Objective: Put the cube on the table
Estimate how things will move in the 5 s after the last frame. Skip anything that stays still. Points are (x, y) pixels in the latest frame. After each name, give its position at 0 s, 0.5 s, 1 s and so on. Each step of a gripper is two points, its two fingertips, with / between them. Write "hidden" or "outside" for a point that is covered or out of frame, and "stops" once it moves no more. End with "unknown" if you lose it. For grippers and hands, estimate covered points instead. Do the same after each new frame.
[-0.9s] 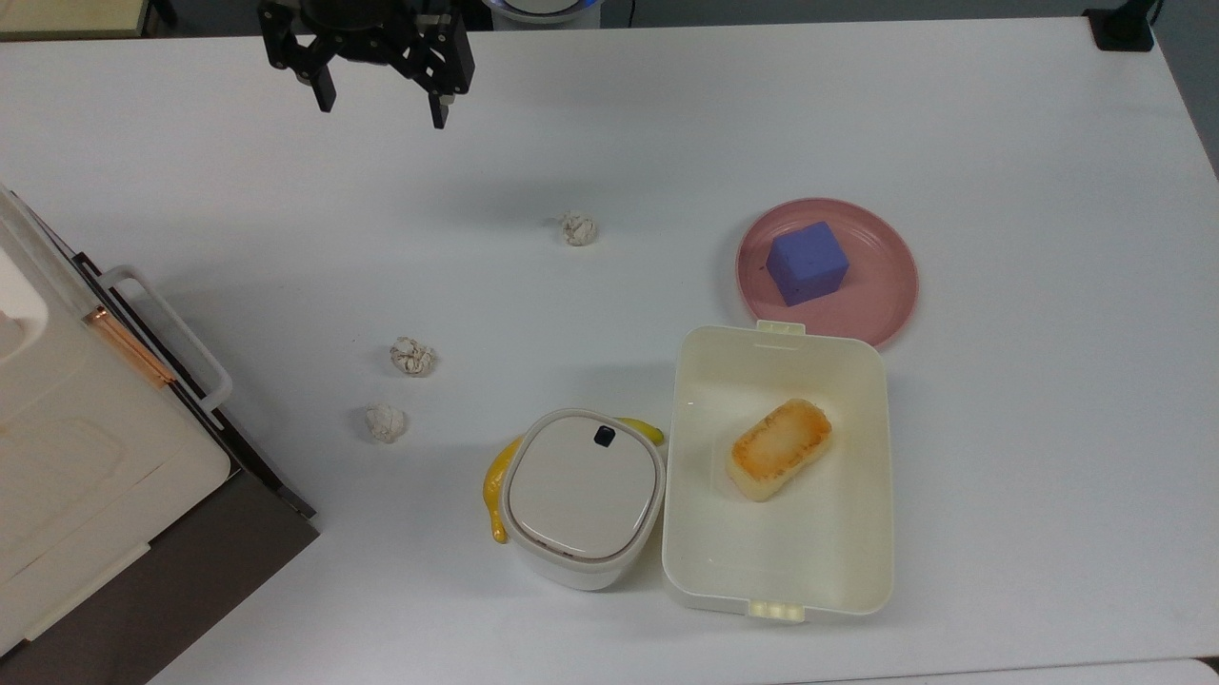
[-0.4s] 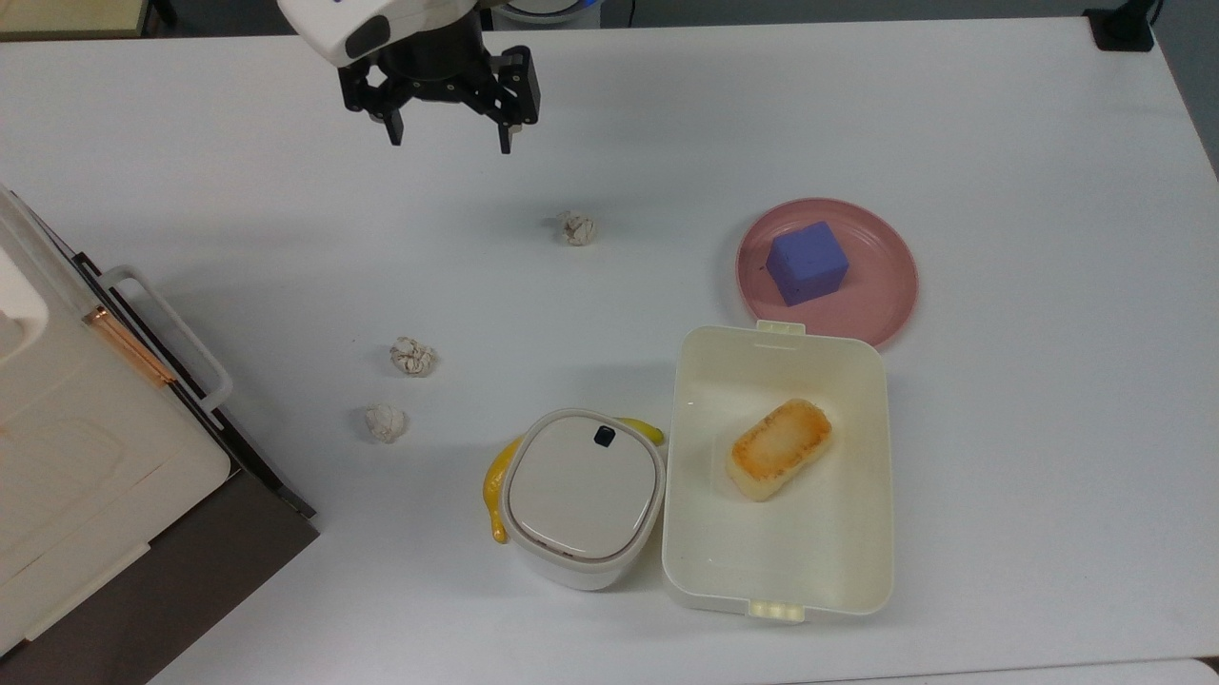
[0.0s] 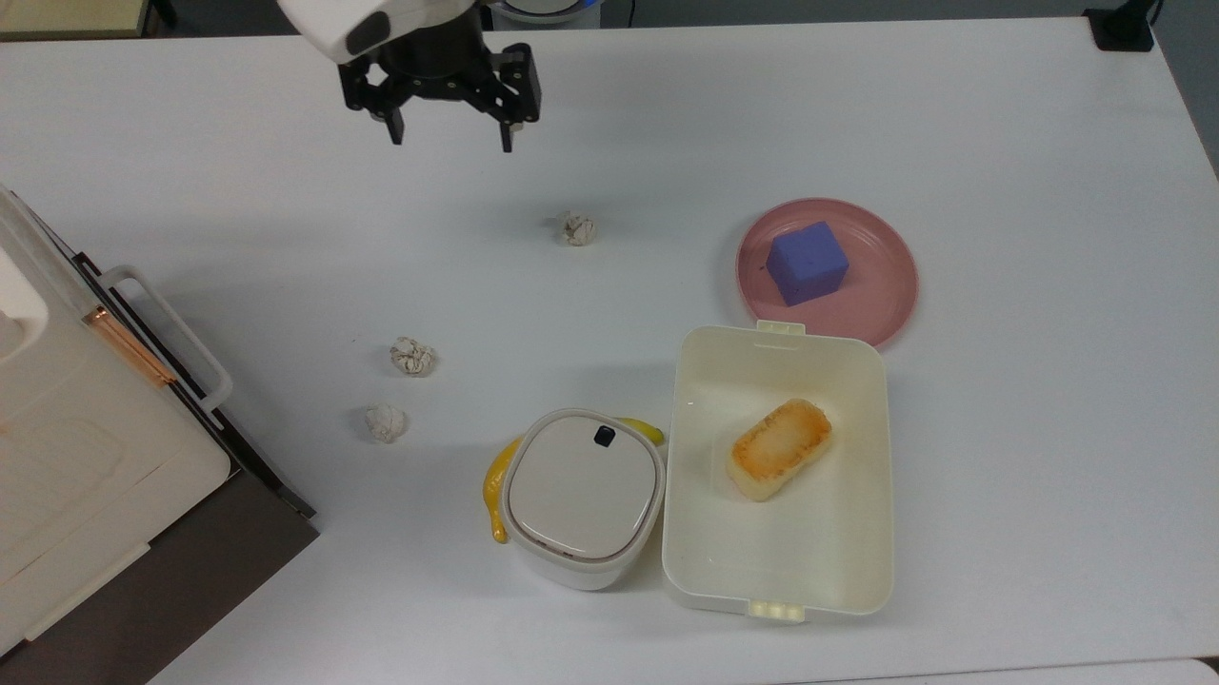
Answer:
purple cube: (808, 263) (808, 263) (808, 263) (815, 266) (817, 268) (821, 270) (831, 273) stops
pink plate: (827, 276) (827, 276) (827, 276) (829, 280) (835, 284) (846, 284) stops
gripper: (405, 135)/(504, 142) (571, 174)/(663, 163) (716, 214)/(793, 189) (756, 253)/(828, 232) (785, 254)/(858, 233) (794, 257)/(863, 235) (785, 269)/(859, 249) (777, 273)/(850, 254) (781, 261)/(855, 241) (791, 256)/(863, 235) (804, 255)/(853, 241)

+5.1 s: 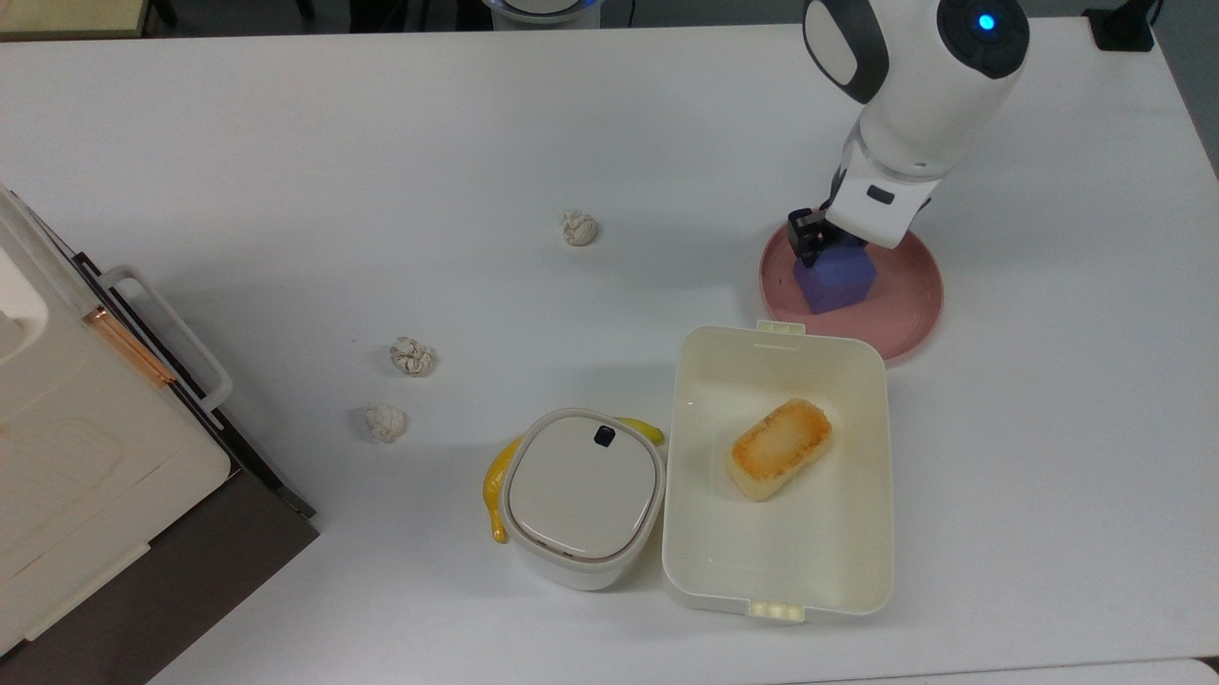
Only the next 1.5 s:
purple cube: (834, 274) (751, 251) (589, 270) (530, 272)
gripper: (808, 254)/(851, 242) (730, 226)/(778, 217) (557, 246)/(624, 241) (442, 197)/(539, 201)

